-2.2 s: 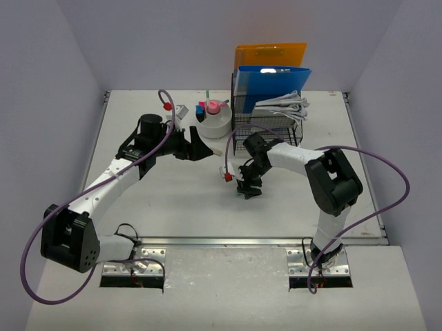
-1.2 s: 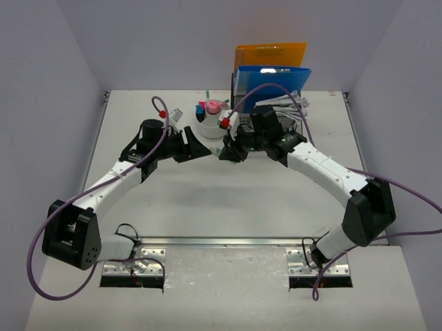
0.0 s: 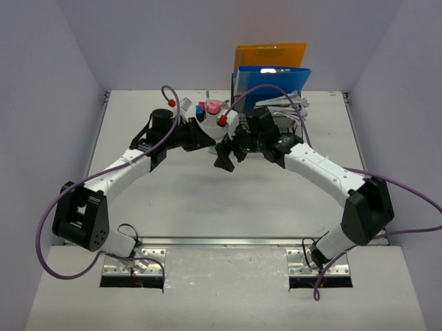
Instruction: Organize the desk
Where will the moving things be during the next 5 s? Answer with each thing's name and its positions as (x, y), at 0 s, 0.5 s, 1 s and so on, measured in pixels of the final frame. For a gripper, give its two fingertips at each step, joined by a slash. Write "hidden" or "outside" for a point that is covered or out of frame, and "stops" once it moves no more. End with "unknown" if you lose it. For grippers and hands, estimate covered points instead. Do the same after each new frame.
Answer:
translucent green correction tape: (213, 148) (208, 112) (210, 118) (217, 122) stops
translucent pink correction tape: hidden hidden (284, 159) (284, 159) (284, 159) (284, 159) (283, 160) (279, 160) (266, 158) (246, 159) (226, 154)
robot's left gripper: (213, 143)/(214, 143) (204, 106)/(206, 107) (207, 111)/(208, 111) (201, 111)/(216, 109) (190, 101)/(208, 100) (177, 96)/(198, 96) (175, 95)/(197, 95) (177, 104)/(198, 105) (198, 143)/(213, 144) (218, 157)/(226, 156) (222, 156)/(223, 155)
robot's right gripper: (216, 162)/(227, 145) (274, 168)/(286, 162) (292, 176)/(304, 171) (288, 173)/(299, 167) (289, 168)/(301, 162) (285, 162)/(295, 156) (288, 168)/(291, 165) (289, 174)/(291, 172) (259, 169)/(260, 167) (235, 163)/(236, 160) (228, 170)/(236, 153)

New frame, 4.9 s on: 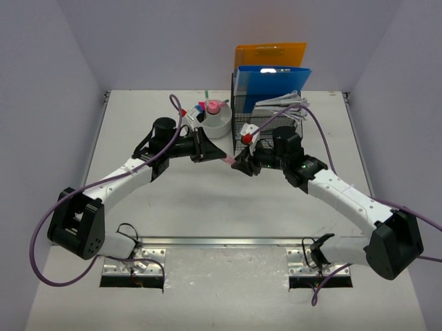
translucent pink correction tape: (229, 160) (203, 119) (204, 115) (212, 120) hidden hidden hidden hidden hidden (213, 122) (213, 122)
beige eraser: hidden (215, 151) (215, 151) (215, 151) (215, 151) hidden hidden hidden hidden (207, 152) (209, 141)
robot's left gripper: (224, 157)/(225, 156) (198, 113)/(200, 113) (202, 109)/(204, 109) (208, 113)/(210, 114) (206, 114)/(219, 121) (216, 132)/(216, 145) (221, 146)/(218, 158) (219, 149)/(217, 159) (212, 161)/(211, 163) (205, 151)/(206, 154) (205, 135)/(207, 137)
robot's right gripper: (231, 165)/(233, 161) (240, 169)/(255, 151) (254, 173)/(271, 159) (254, 174)/(271, 160) (254, 175)/(271, 161) (255, 177)/(272, 162) (256, 178)/(273, 164) (257, 180)/(273, 165) (251, 174)/(267, 161) (234, 144)/(248, 143) (218, 140)/(228, 143)

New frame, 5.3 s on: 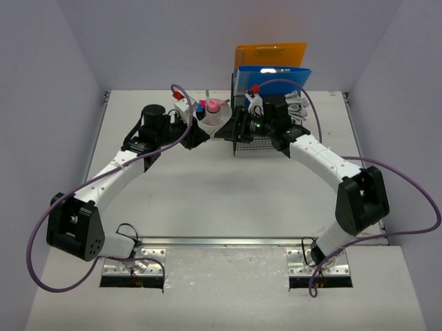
beige eraser: (211, 135) (210, 135) (210, 135) (216, 121) (223, 105) hidden hidden hidden hidden hidden hidden
robot's left gripper: (207, 134)/(208, 136) (207, 134)/(209, 136) (207, 135)/(209, 136) (198, 131)/(212, 142) (160, 125)/(185, 130) (154, 130)/(179, 132) (155, 132)/(180, 134) (156, 133)/(181, 135) (156, 134)/(181, 136) (156, 134)/(181, 136) (157, 124)/(182, 127)
robot's right gripper: (216, 135)/(224, 138) (213, 131)/(220, 134) (211, 130)/(214, 132) (213, 127)/(213, 127) (226, 98)/(226, 98) (215, 103)/(215, 103) (218, 106)/(218, 106) (219, 109)/(219, 109) (223, 103)/(223, 103) (218, 105)/(226, 101) (202, 110)/(223, 92)

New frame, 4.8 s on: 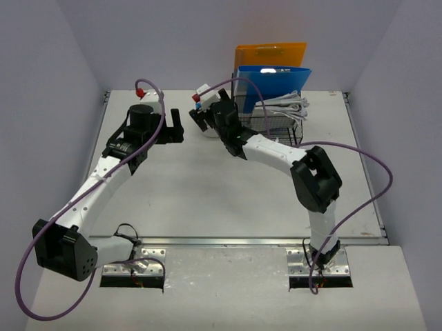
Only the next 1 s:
robot's left gripper: (156, 129)/(181, 131) (157, 130)/(181, 135) (136, 133)/(162, 136)
robot's right gripper: (202, 112)/(220, 100) (272, 125)/(296, 113) (289, 159)/(314, 150)

